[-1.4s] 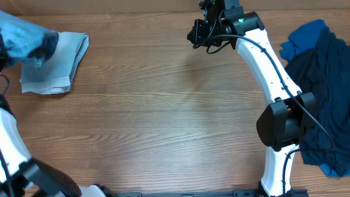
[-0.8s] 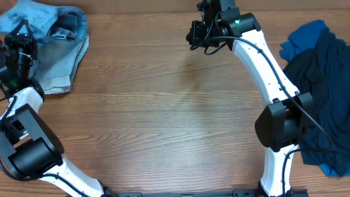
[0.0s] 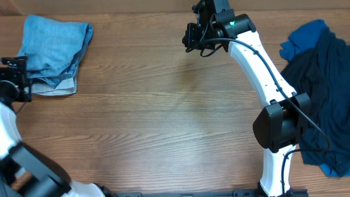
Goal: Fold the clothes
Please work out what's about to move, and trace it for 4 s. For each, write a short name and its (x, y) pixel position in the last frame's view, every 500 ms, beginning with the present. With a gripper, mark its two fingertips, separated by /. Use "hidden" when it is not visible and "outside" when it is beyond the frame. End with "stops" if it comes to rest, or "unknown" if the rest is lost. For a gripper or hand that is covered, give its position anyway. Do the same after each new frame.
robot's left gripper: (29, 83)/(25, 57) (46, 56)/(46, 56) (23, 58)/(23, 58) (83, 106)/(100, 105) (88, 119)/(109, 107) (93, 120)/(123, 123) (97, 120)/(126, 123) stops
robot's right gripper: (184, 41)/(184, 41) (186, 45)/(186, 45) (207, 43)/(207, 43) (239, 125)/(262, 119) (237, 145)/(263, 139) (237, 146)/(263, 140) (237, 146)/(263, 140) (239, 143)/(267, 137) (228, 127)/(254, 120)

